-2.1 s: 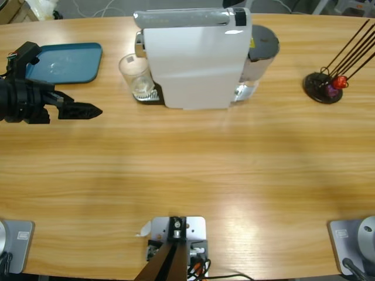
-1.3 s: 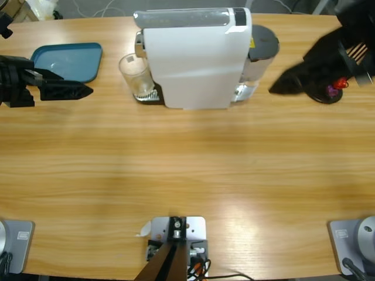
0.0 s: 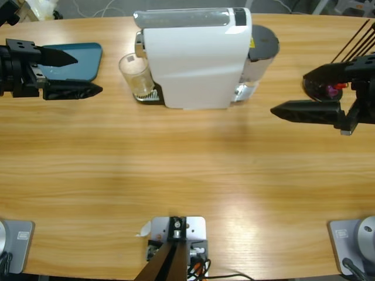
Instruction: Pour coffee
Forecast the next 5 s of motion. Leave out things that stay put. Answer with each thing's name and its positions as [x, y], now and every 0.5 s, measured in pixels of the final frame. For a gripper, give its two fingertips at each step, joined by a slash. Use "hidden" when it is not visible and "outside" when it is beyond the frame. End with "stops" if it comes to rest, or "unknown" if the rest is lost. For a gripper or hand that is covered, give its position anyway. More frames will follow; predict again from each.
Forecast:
robot's left gripper: [62, 56]/[85, 86] [63, 57]/[86, 88] [63, 62]/[85, 93] [63, 62]/[85, 93] [60, 61]/[83, 91] [62, 63]/[84, 94] [64, 62]/[85, 93] [58, 58]/[80, 88] [62, 52]/[85, 81] [98, 32]/[115, 62] [112, 32]/[126, 62]
robot's right gripper: [294, 107]/[321, 76] [293, 97]/[322, 68] [293, 91]/[323, 62] [293, 91]/[324, 62] [292, 91]/[322, 62] [291, 91]/[321, 63] [291, 91]/[321, 63] [291, 91]/[321, 63] [288, 93]/[318, 65] [269, 104]/[299, 77] [263, 108]/[292, 82]

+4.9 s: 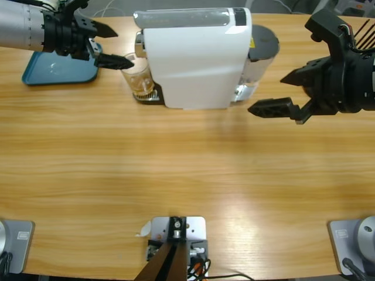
clear glass cup: [137, 76] [137, 76] [137, 76] [137, 76] [136, 74] [122, 60] [104, 51] [85, 52] [66, 54] [59, 55] [59, 55]
robot's left gripper: [109, 30]/[124, 61] [117, 41]/[128, 68] [122, 50]/[132, 76] [125, 47]/[136, 71] [130, 57]/[132, 62] [130, 60]/[130, 60] [58, 17]/[58, 17] [37, 35]/[37, 35] [34, 44]/[59, 47] [17, 28]/[45, 32] [23, 37]/[47, 58]
robot's right gripper: [264, 107]/[294, 81] [257, 99]/[286, 75] [252, 99]/[281, 76] [252, 99]/[281, 76] [251, 99]/[280, 75] [251, 96]/[280, 73] [250, 94]/[280, 70] [275, 89]/[306, 63] [292, 97]/[322, 69] [294, 96]/[323, 68] [318, 107]/[349, 78]

